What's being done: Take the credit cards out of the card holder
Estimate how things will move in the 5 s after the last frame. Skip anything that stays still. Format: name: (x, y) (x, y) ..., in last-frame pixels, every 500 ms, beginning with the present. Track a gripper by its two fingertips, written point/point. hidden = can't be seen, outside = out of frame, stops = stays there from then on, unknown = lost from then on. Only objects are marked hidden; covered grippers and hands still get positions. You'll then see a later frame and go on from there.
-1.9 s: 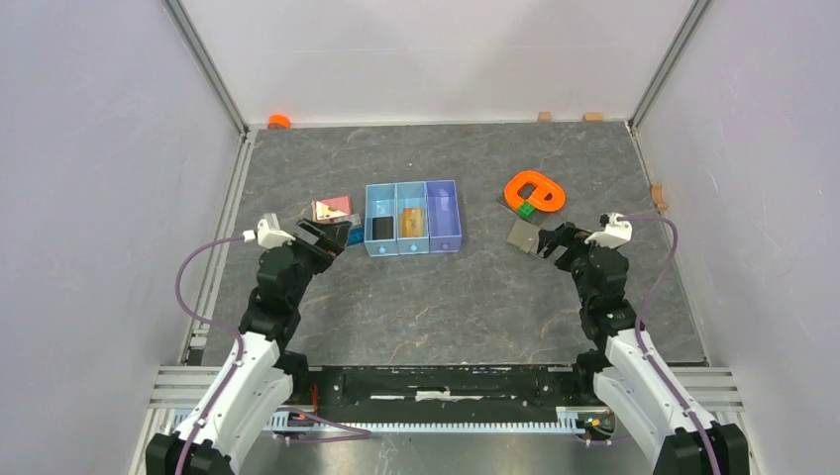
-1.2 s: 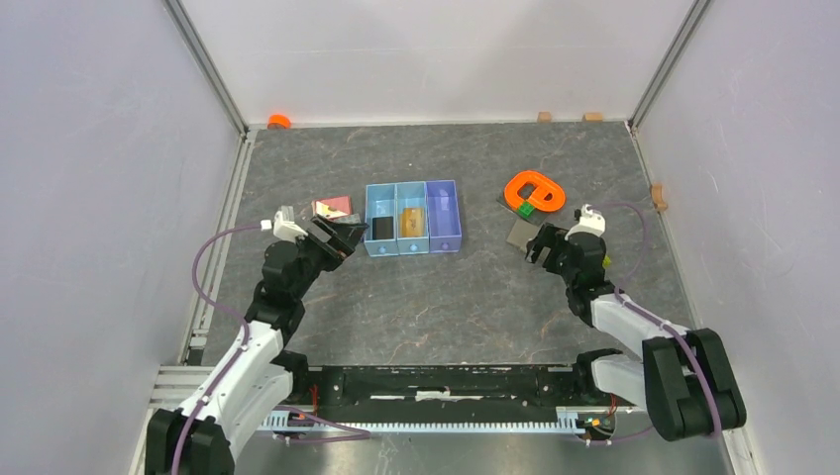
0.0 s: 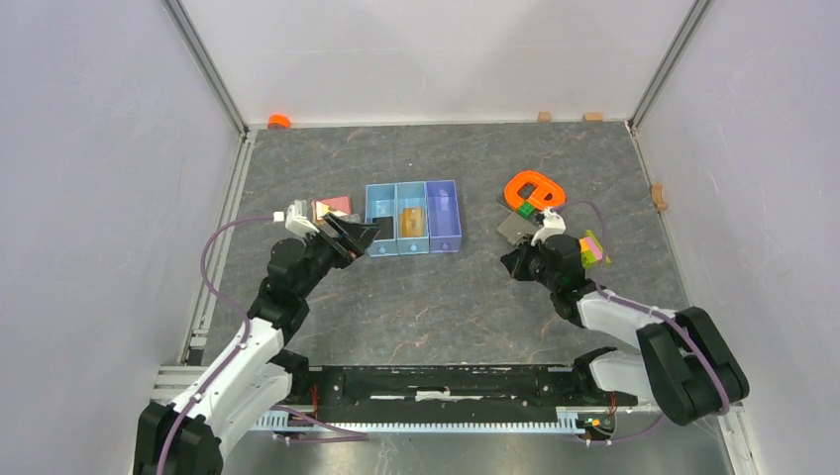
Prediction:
grey card holder: (516, 230) (516, 228) (513, 233) (501, 243) (496, 250) (493, 252) (493, 247) (493, 236) (475, 239) (459, 257) (454, 258)
robot's left gripper: (363, 236)/(379, 225) (366, 237)/(382, 227) (369, 238)/(387, 229) (372, 236)/(390, 228) (382, 238)/(401, 231) (383, 238)/(405, 233) (385, 239)/(407, 234) (404, 245)/(425, 243) (422, 247)/(441, 249) (433, 251)/(448, 252) (442, 252)/(442, 252)
robot's right gripper: (504, 257)/(504, 257) (504, 245)/(527, 245) (514, 214)/(545, 218) (496, 238)/(521, 239) (487, 242)/(517, 242) (483, 262)/(514, 251) (490, 261)/(516, 252) (492, 250)/(515, 242) (476, 257)/(494, 245) (457, 270)/(471, 253) (450, 277)/(470, 251)

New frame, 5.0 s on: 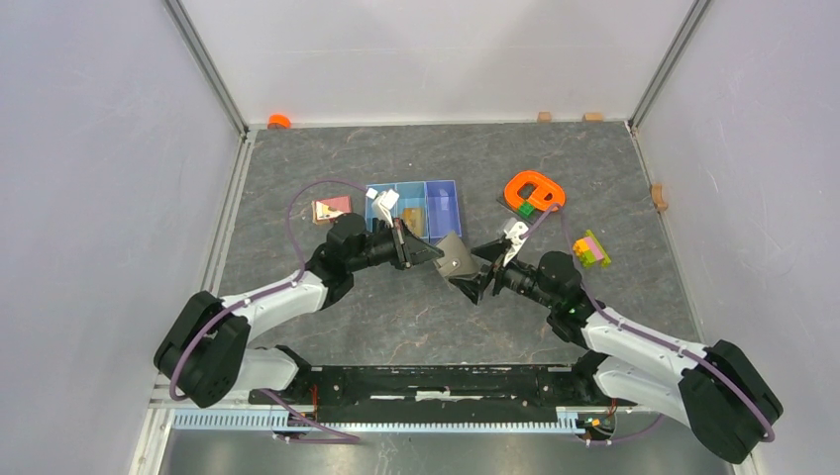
grey card holder: (454, 258) (450, 253) (451, 252) (460, 244) (469, 237) (466, 239) (460, 245) (459, 250) (463, 243) stops
robot's left gripper: (442, 252)/(442, 252) (436, 245)/(436, 245) (435, 247)/(435, 247) (440, 249)/(440, 249) (421, 238)/(432, 243) (432, 248)/(446, 254) (446, 252)/(457, 257) (450, 256)/(455, 257) (445, 257)/(445, 257) (431, 251)/(449, 253) (441, 255)/(451, 257)
robot's right gripper: (450, 277)/(470, 250) (466, 260)/(484, 239) (467, 262)/(472, 251) (466, 270)/(468, 257) (474, 255)/(474, 254) (483, 252)/(483, 252) (473, 258)/(473, 258) (467, 265)/(467, 264) (482, 254)/(483, 254) (484, 252)/(484, 252) (475, 258)/(476, 258)

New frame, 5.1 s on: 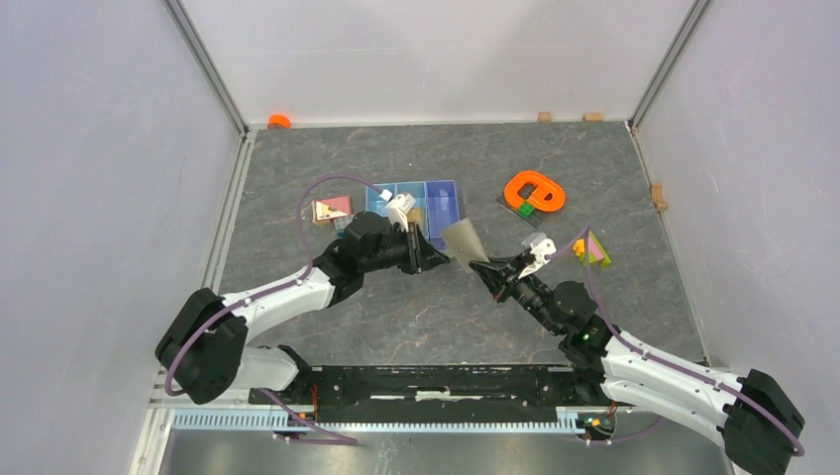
grey card holder: (465, 244) (462, 239) (458, 261) (454, 274) (452, 277) (451, 275) (456, 271) (461, 266) (458, 267) (450, 270) (445, 273)
robot's left gripper: (446, 258)/(448, 258) (451, 260)/(451, 260) (451, 281)/(451, 281) (442, 287)/(442, 287) (438, 290)/(438, 290) (435, 290)/(435, 290) (436, 285)/(436, 285) (437, 282)/(437, 282) (429, 279)/(429, 279) (423, 274)/(423, 274) (403, 272)/(403, 272)
robot's right gripper: (474, 259)/(474, 258) (473, 252)/(476, 251) (468, 271)/(498, 259) (465, 275)/(489, 261) (455, 287)/(480, 268) (456, 283)/(474, 271) (468, 279)/(484, 272) (478, 268)/(503, 262) (491, 258)/(519, 254) (457, 284)/(473, 272) (458, 279)/(480, 270)

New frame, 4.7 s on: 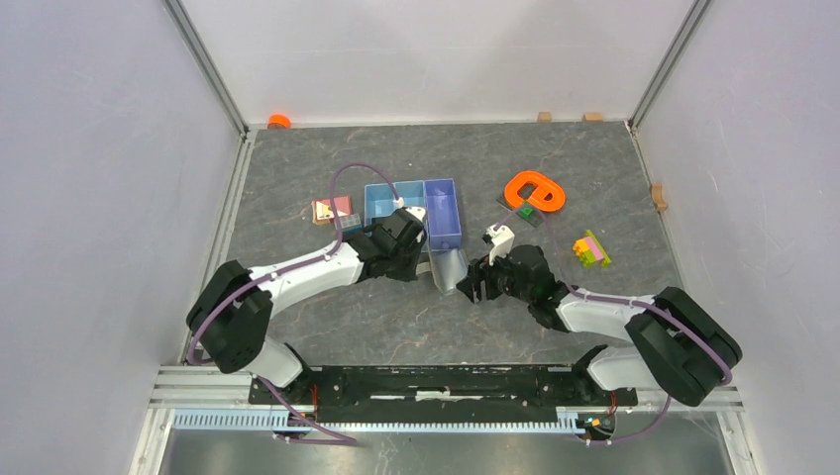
robot's left gripper: (411, 273)/(411, 273) (399, 275)/(399, 275) (398, 282)/(398, 282) (405, 285)/(405, 285) (407, 285)/(407, 285) (404, 272)/(405, 273) (398, 270)/(423, 275) (427, 280)/(427, 280) (427, 282)/(427, 282) (417, 280)/(429, 281) (423, 272)/(446, 276)
robot's right gripper: (459, 283)/(478, 272) (452, 276)/(468, 270) (457, 281)/(463, 279) (453, 280)/(459, 278) (458, 285)/(459, 285) (463, 276)/(463, 276) (465, 274)/(465, 274) (463, 276)/(463, 276) stops

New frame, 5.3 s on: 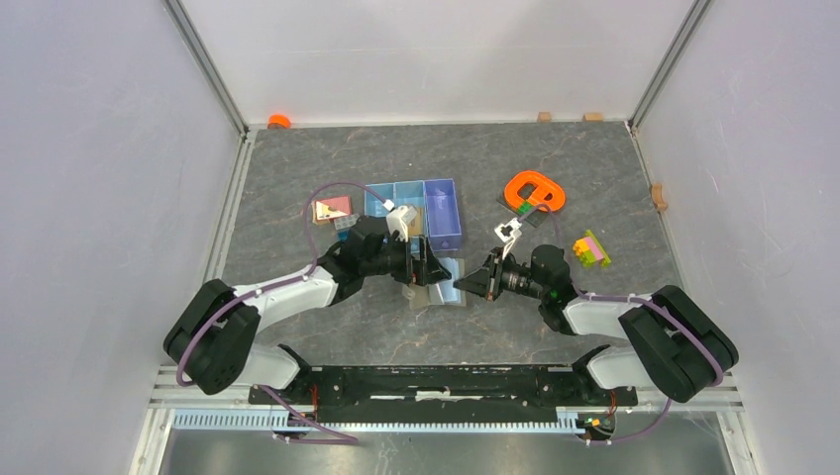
robot's left gripper: (428, 270)/(450, 275) (435, 270)/(443, 272) (437, 271)/(439, 271) (436, 268)/(437, 268) (433, 266)/(437, 268) (433, 271)/(452, 276) (438, 270)/(450, 273) (440, 270)/(447, 272) (443, 270)/(449, 272) (440, 269)/(446, 270) (410, 262)/(430, 262)

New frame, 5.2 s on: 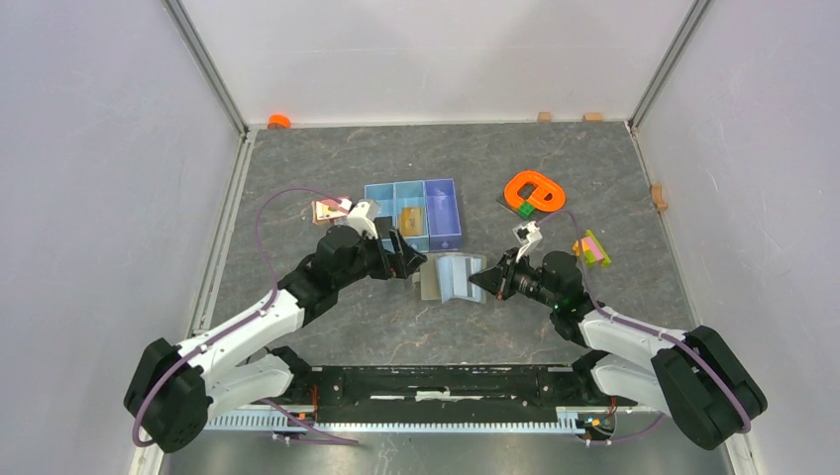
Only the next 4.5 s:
robot's left gripper: (397, 255)/(424, 256) (412, 266)/(437, 269) (416, 266)/(436, 270) (432, 269)/(432, 269) (435, 270)/(435, 270) (436, 267)/(436, 267) (434, 268)/(434, 268) (389, 258)/(410, 256) (414, 256)/(424, 263) (449, 272)/(449, 272)

